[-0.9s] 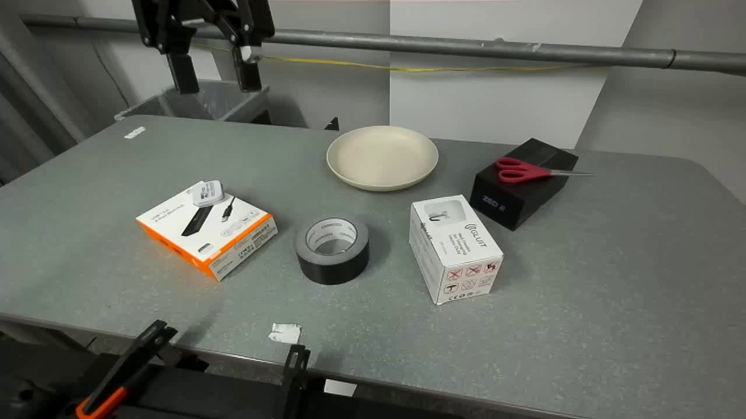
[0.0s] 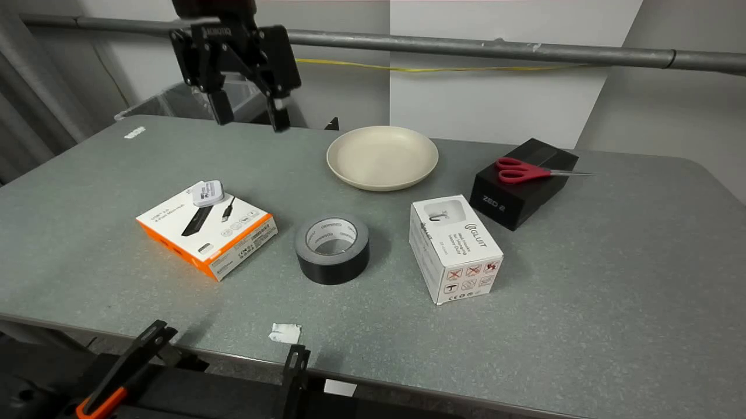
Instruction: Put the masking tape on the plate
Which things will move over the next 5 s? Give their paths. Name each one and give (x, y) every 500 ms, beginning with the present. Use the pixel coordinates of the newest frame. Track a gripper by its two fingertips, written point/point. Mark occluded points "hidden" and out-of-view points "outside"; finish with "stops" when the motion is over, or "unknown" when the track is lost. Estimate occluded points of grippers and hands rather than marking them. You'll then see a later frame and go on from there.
roll of black tape: (332, 249) (332, 249) (332, 249) (332, 249) (332, 248) (332, 246) (335, 212) (336, 186) (341, 170) (355, 160) (369, 149)
robot gripper: (225, 122)/(282, 129) (253, 169)/(303, 184) (258, 171)/(307, 187) (275, 193)/(311, 206) (292, 214)/(315, 224) (308, 232)/(320, 239) (312, 201)/(322, 207) (314, 176)/(322, 181) (320, 160)/(328, 166) (336, 150)/(343, 155) (353, 139)/(359, 144)

